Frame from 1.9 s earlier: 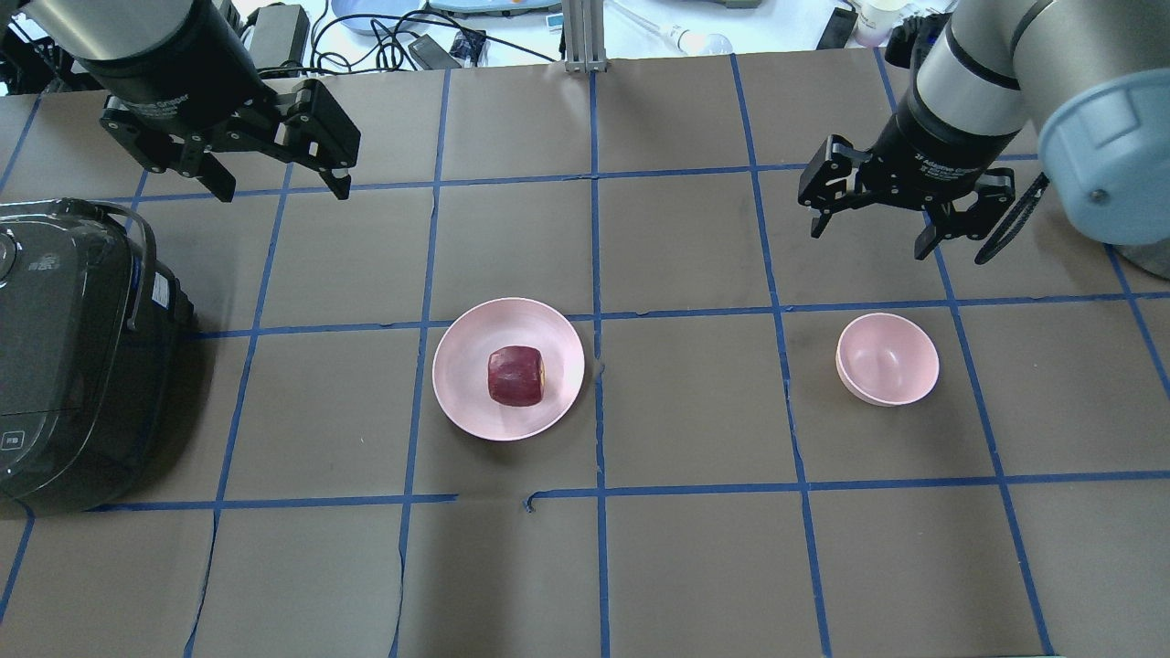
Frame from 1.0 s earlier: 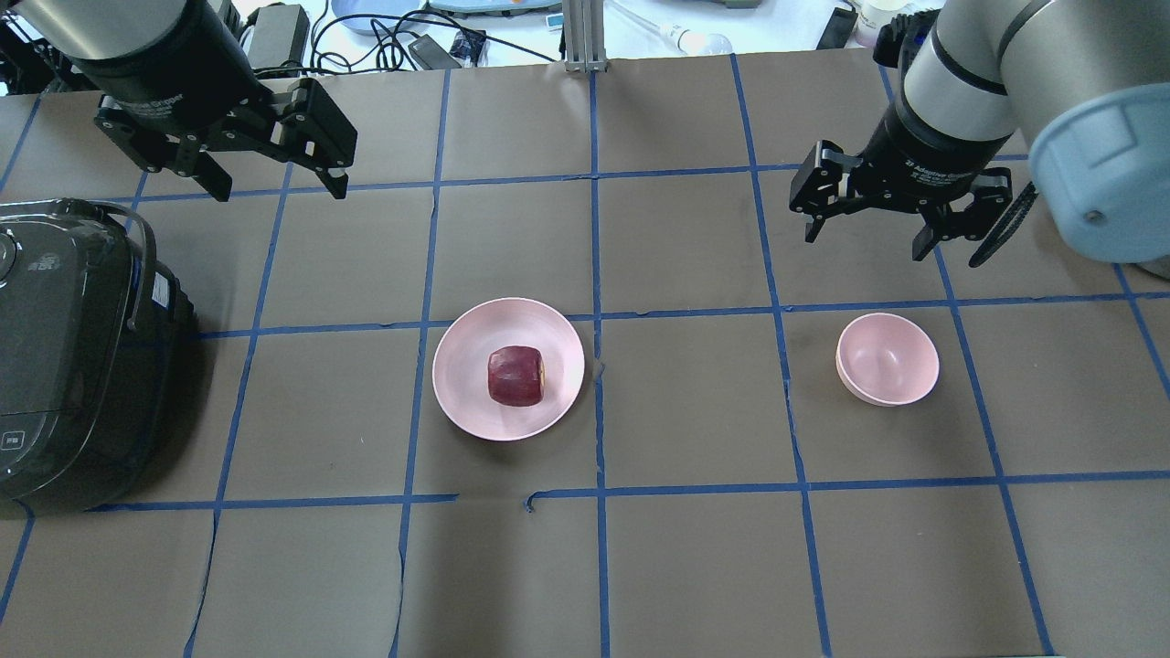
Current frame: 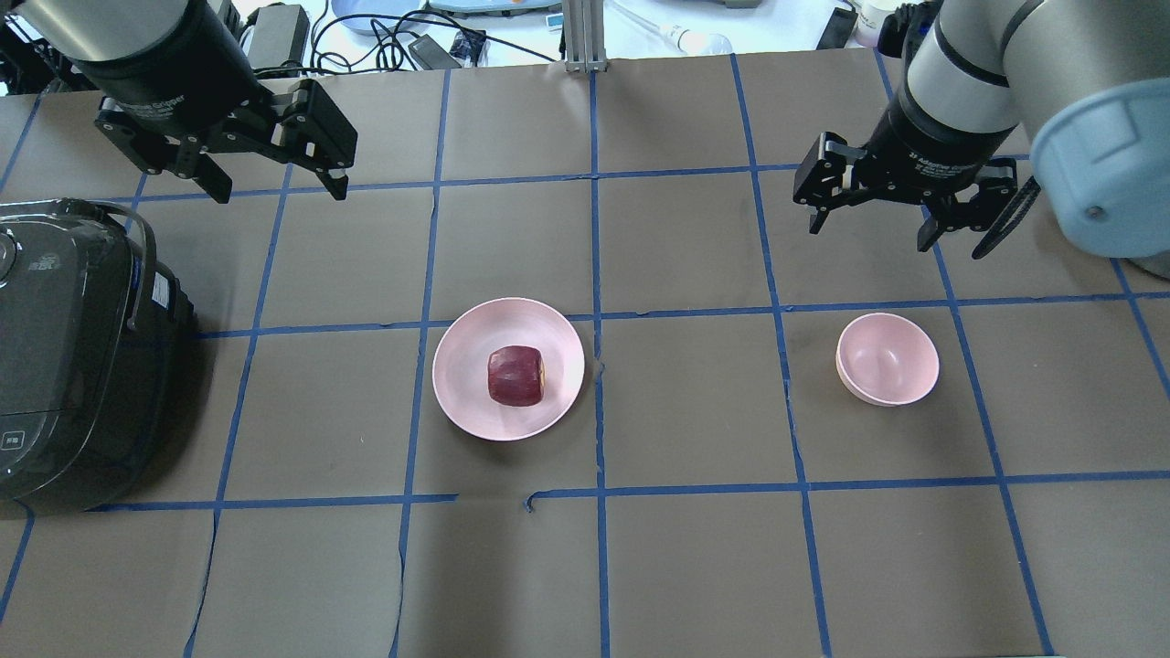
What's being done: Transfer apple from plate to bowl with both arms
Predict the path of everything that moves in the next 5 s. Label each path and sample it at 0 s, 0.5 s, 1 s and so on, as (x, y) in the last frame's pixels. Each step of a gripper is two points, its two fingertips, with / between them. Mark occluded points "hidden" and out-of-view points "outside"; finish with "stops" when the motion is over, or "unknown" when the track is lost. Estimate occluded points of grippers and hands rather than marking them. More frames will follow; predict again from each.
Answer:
dark red apple: (516, 375) (516, 375) (516, 375) (516, 375) (516, 375) (516, 375) (516, 375) (516, 375) (516, 375) (513, 364) (506, 342)
small pink bowl: (887, 358) (887, 358) (887, 358) (887, 358) (887, 358) (887, 358) (887, 358) (887, 358) (887, 358) (875, 351) (850, 334)
robot's left gripper: (233, 196)/(340, 192) (233, 196)/(339, 192) (232, 196)/(339, 192) (233, 196)/(340, 192) (236, 197)/(342, 193) (285, 228)/(381, 222) (392, 268)/(477, 255) (465, 341)/(537, 328) (486, 383)/(555, 375) (486, 385)/(554, 380) (485, 364)/(536, 360)
robot's right gripper: (819, 224)/(918, 241) (819, 223)/(917, 240) (818, 227)/(916, 244) (814, 231)/(912, 248) (819, 234)/(917, 250) (844, 239)/(939, 246) (905, 276)/(984, 274) (900, 326)/(970, 323) (886, 352)/(952, 350) (900, 363)/(925, 363) (910, 347)/(913, 347)

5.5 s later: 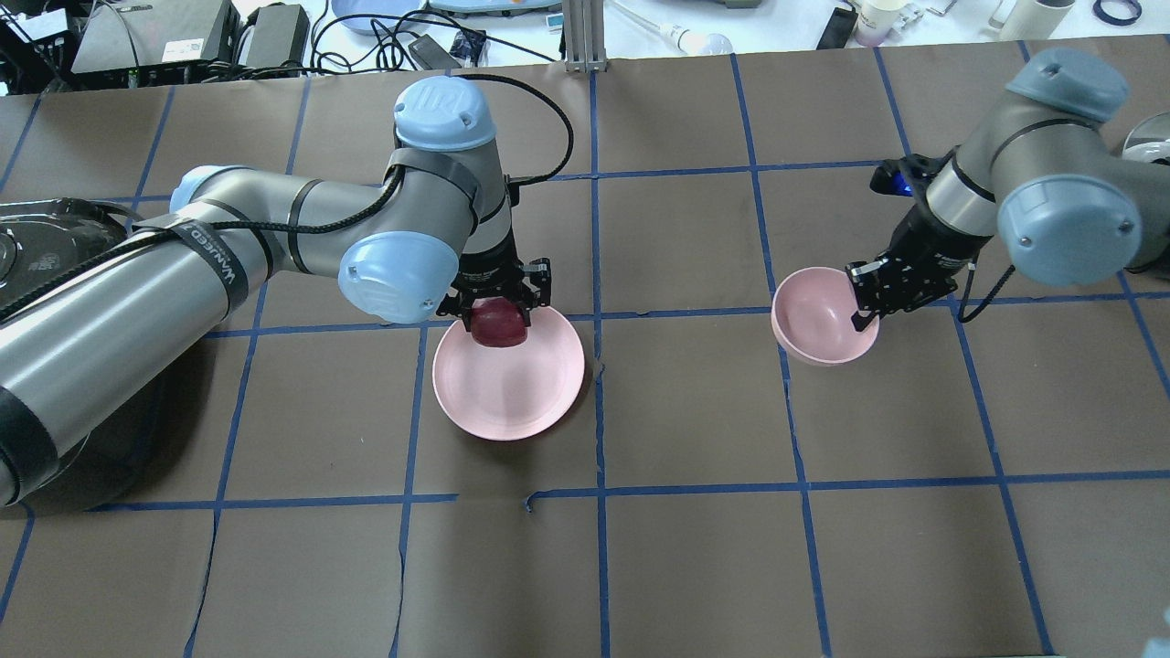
dark red apple: (499, 318) (503, 313) (514, 312) (544, 310) (591, 317) (649, 346) (672, 368) (671, 374) stops
small pink bowl: (824, 316) (714, 346) (688, 370) (676, 375) stops
robot's left gripper: (474, 327)/(526, 321) (478, 322)/(530, 313) (488, 321)/(539, 309) (518, 320)/(570, 304) (564, 331)/(615, 309) (628, 363)/(675, 336) (651, 385)/(695, 359) (648, 394)/(694, 370) (610, 329)/(679, 304) (496, 221)/(581, 213) (342, 186)/(441, 183)
robot's right gripper: (855, 324)/(858, 324) (748, 350)/(752, 349) (726, 373)/(729, 373) (716, 376)/(723, 376) (723, 336)/(772, 334) (809, 292)/(881, 292) (841, 284)/(919, 284) (854, 256)/(937, 257) (870, 209)/(959, 208) (863, 175)/(959, 174) (832, 189)/(929, 192)

